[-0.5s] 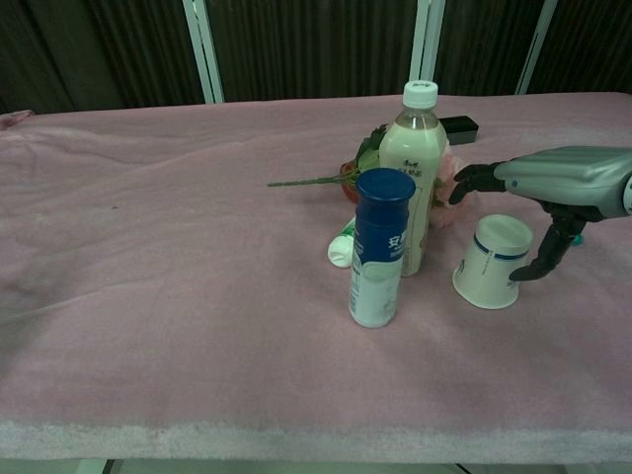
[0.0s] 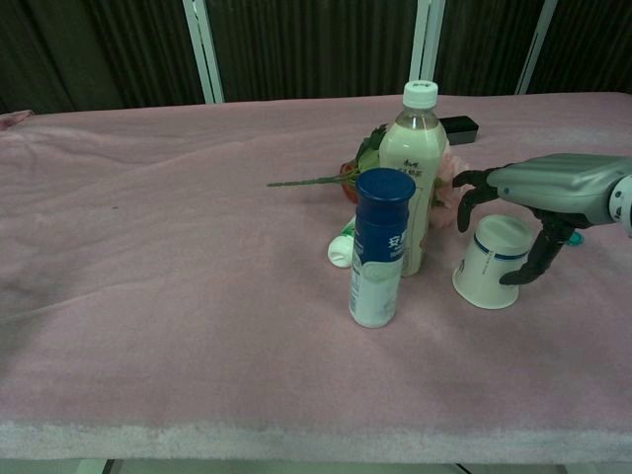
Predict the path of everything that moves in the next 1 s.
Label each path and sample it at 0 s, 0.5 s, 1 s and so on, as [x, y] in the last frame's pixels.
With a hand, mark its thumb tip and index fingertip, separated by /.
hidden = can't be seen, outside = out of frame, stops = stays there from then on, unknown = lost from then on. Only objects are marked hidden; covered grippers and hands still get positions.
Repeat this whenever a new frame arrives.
white paper cup with blue stripe: [493, 263] [552, 212] [575, 203]
robot hand: [501, 281]/[462, 230] [554, 229]/[527, 188] [573, 218]/[553, 184]

